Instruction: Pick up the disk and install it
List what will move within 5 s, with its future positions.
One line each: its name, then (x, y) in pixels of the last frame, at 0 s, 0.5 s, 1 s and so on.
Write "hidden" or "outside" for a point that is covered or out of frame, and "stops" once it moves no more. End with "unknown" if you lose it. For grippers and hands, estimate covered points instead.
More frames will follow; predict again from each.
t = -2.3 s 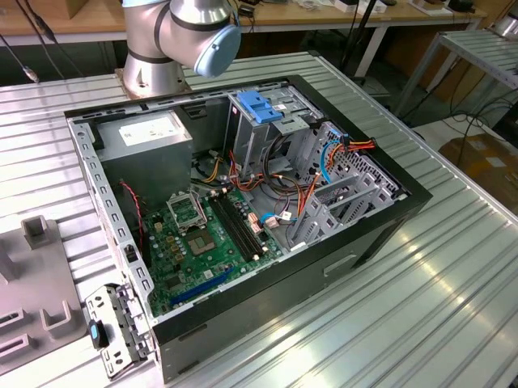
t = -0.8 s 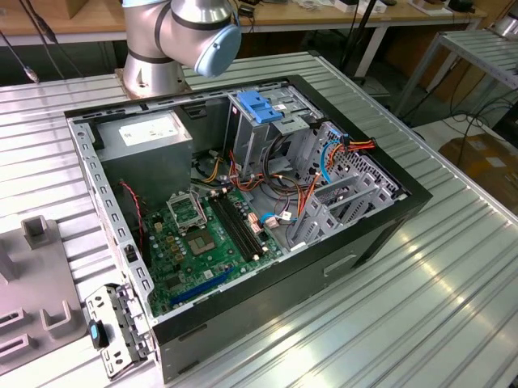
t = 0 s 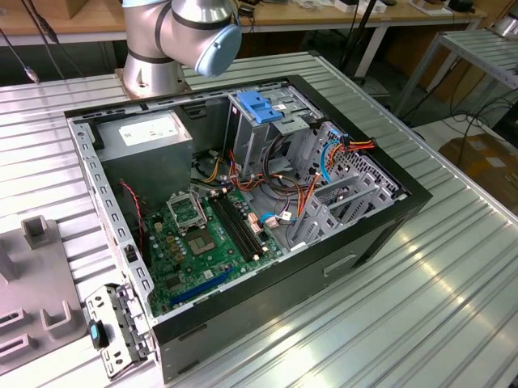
hard disk in blue caddy: hidden hidden hidden hidden hidden hidden hidden (4, 120) (6, 114) (9, 107) (11, 98)

